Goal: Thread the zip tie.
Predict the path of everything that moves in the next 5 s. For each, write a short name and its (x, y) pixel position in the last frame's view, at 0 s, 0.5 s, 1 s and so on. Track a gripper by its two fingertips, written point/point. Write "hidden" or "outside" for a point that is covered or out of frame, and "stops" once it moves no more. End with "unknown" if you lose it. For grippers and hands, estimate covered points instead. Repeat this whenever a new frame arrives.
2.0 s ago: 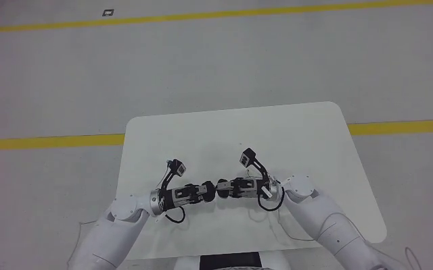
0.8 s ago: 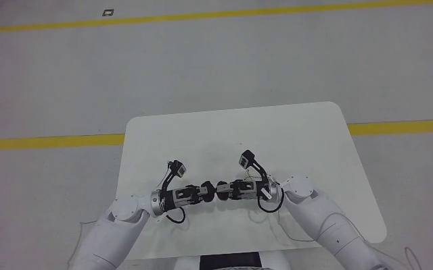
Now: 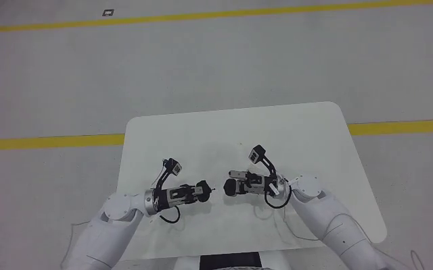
black zip tie: (201, 191) (199, 192) (191, 194) stops
robot's left gripper: (210, 189)/(210, 189) (210, 187)/(210, 187) (201, 192)/(201, 192) stops
robot's right gripper: (231, 172)/(225, 188) (232, 172)/(226, 189) (228, 177)/(225, 192) (221, 181)/(218, 195) (211, 186)/(210, 193) (208, 189)/(208, 192) (207, 191)/(206, 193) stops

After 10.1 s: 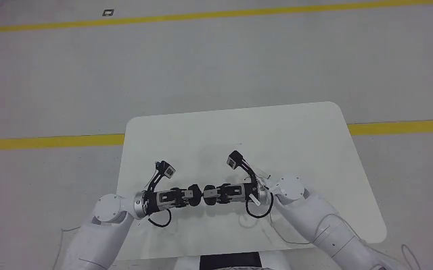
black zip tie: (194, 195) (194, 195) (195, 195) (196, 194) (195, 191) (193, 186) (192, 183) (193, 182) (193, 182) (195, 185) (198, 189)
robot's left gripper: (201, 193)/(201, 193) (201, 193)/(201, 193) (201, 193)/(201, 193) (201, 193)/(201, 193) (201, 193)/(201, 193) (201, 193)/(201, 193) (196, 178)/(196, 178) (197, 179)/(197, 179) (198, 179)/(198, 179) (199, 181)/(198, 181) (191, 196)/(179, 187)
robot's right gripper: (202, 195)/(202, 195) (203, 194)/(203, 194) (203, 193)/(203, 194) (203, 193)/(203, 193) (209, 189)/(207, 194) (216, 187)/(211, 199) (210, 191)/(210, 197) (200, 194)/(201, 196) (200, 193)/(200, 193) (202, 191)/(202, 191) (211, 193)/(211, 193)

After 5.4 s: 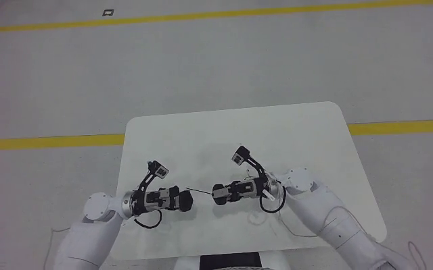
black zip tie: (201, 192) (199, 199) (196, 207) (195, 212) (194, 212) (194, 213) (194, 215) stops
robot's left gripper: (192, 201)/(176, 190) (198, 203)/(177, 190) (199, 210)/(180, 195) (199, 212)/(184, 198) (202, 215)/(193, 205) (202, 215)/(193, 207) (203, 219)/(197, 212) (201, 218)/(198, 214) (202, 219)/(200, 216) stops
robot's right gripper: (212, 195)/(212, 195) (215, 200)/(215, 200) (209, 208)/(209, 208) (206, 213)/(206, 213) (206, 210)/(206, 211) (206, 214)/(206, 215) (206, 217)/(206, 217) stops

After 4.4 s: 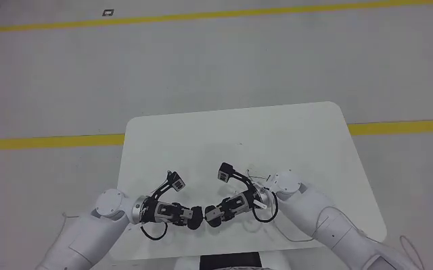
black zip tie: (193, 217) (192, 216) (192, 216) (192, 216) (191, 214) (189, 207) (186, 199) (175, 192) (163, 184) (165, 189) (165, 190)
robot's left gripper: (203, 218)/(201, 217) (203, 217)/(202, 216) (203, 218)/(202, 217) (203, 218)/(203, 218) (202, 216)/(202, 216) (198, 209)/(198, 208) (196, 195)/(196, 194) (177, 185)/(177, 185) (174, 182)/(174, 182) (175, 188)/(175, 187) (175, 188)/(175, 188)
robot's right gripper: (205, 219)/(205, 219) (205, 220)/(205, 220) (205, 220)/(205, 220) (204, 220)/(204, 220) (205, 217)/(205, 218) (219, 194)/(217, 206) (217, 192)/(221, 200) (223, 198)/(240, 187) (222, 197)/(239, 187) (231, 193)/(255, 171) (235, 198)/(259, 172)

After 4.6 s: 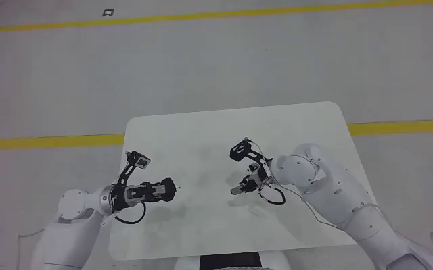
black zip tie: (250, 180) (250, 180) (250, 180) (250, 180) (250, 180) (250, 180) (250, 180) (250, 180) (249, 178) (247, 176) (245, 169)
robot's right gripper: (231, 194)/(254, 171) (235, 199)/(258, 173) (236, 199)/(258, 172) (237, 195)/(259, 171) (251, 183)/(255, 179) (249, 186)/(255, 180) (249, 184)/(254, 180) (250, 183)/(253, 180) (252, 181)/(252, 181) (250, 178)/(251, 177) (243, 165)/(243, 165)

